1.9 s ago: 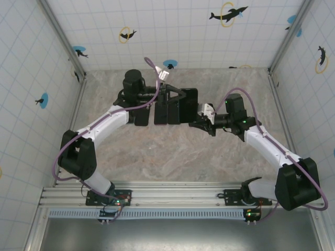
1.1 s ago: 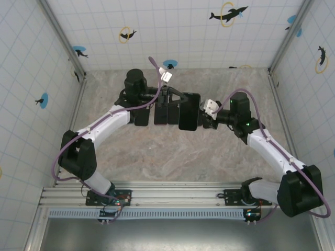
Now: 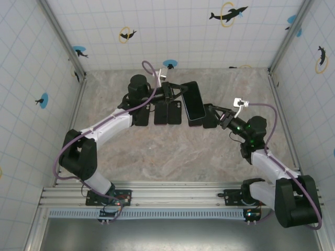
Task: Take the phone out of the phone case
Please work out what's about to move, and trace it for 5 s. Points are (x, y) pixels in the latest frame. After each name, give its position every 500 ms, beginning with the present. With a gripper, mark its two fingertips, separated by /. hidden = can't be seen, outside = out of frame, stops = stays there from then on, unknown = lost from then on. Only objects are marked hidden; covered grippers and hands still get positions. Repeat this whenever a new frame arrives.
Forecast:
dark phone with teal edge: (193, 101) (193, 99) (193, 98) (193, 98) (193, 99) (193, 97) (194, 96) (195, 95) (196, 94) (196, 92) (196, 90)
black phone case: (193, 101) (193, 99) (193, 98) (193, 98) (193, 99) (193, 97) (194, 96) (195, 95) (196, 94) (196, 92) (196, 90)
robot's left gripper: (187, 89)/(187, 89) (187, 86)/(187, 86) (187, 87)/(187, 86) (186, 87)/(187, 87) (186, 87)/(186, 87) (186, 87)/(186, 86) (187, 86)/(187, 85) (187, 90)/(187, 86) (183, 95)/(184, 88) (190, 111)/(193, 102) (196, 111)/(197, 102)
robot's right gripper: (209, 107)/(212, 107) (207, 107)/(209, 106) (206, 107)/(208, 107) (208, 105)/(209, 105) (207, 107)/(208, 106) (203, 108)/(204, 108) (202, 106)/(202, 106) (203, 105)/(203, 105) (205, 102)/(205, 102) (203, 101)/(203, 101) (201, 100)/(201, 100)

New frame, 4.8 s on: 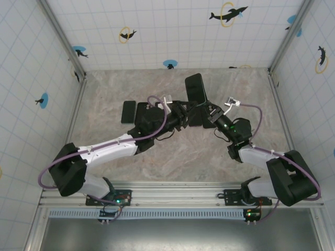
dark phone with teal edge: (196, 90) (196, 90) (197, 90) (201, 89) (203, 87) (204, 86) (208, 90) (213, 95) (218, 101) (223, 107) (226, 109)
black phone case: (196, 90) (196, 90) (197, 90) (201, 90) (203, 88) (204, 87) (215, 90) (228, 94) (242, 98) (244, 101) (245, 104)
robot's left gripper: (195, 112)/(197, 103) (197, 110)/(198, 101) (200, 107)/(200, 98) (201, 100)/(201, 93) (203, 93)/(203, 92) (205, 92)/(205, 91) (207, 91)/(207, 90) (203, 92)/(203, 91) (217, 106)/(217, 105) (223, 112)/(224, 111) (227, 115)/(227, 114)
robot's right gripper: (201, 100)/(201, 100) (201, 100)/(201, 100) (201, 100)/(201, 100) (204, 100)/(205, 100) (207, 98)/(207, 98) (206, 100)/(206, 101) (204, 102)/(204, 102) (225, 106)/(226, 106) (241, 108)/(242, 108) (245, 111)/(245, 111) (246, 113)/(246, 113)

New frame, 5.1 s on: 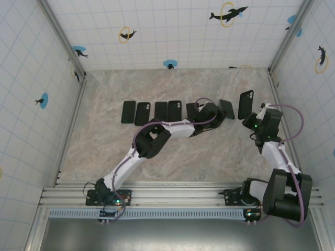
black phone case: (245, 105) (247, 106) (246, 109) (246, 114) (245, 117) stops
robot's left gripper: (228, 114)/(228, 114) (229, 119)/(231, 117) (227, 123)/(230, 119) (224, 126)/(229, 120) (223, 126)/(228, 121) (226, 118)/(233, 112) (224, 117)/(231, 111) (217, 112)/(226, 106) (184, 102)/(200, 102) (128, 123)/(145, 123) (109, 137)/(126, 135)
robot's right gripper: (246, 113)/(246, 114) (246, 114)/(247, 114) (246, 117)/(247, 118) (246, 122)/(247, 122) (246, 124)/(247, 124) (246, 121)/(247, 121) (244, 121)/(247, 122) (244, 115)/(253, 117) (229, 109)/(244, 108) (227, 129)/(244, 130) (229, 132)/(246, 134)

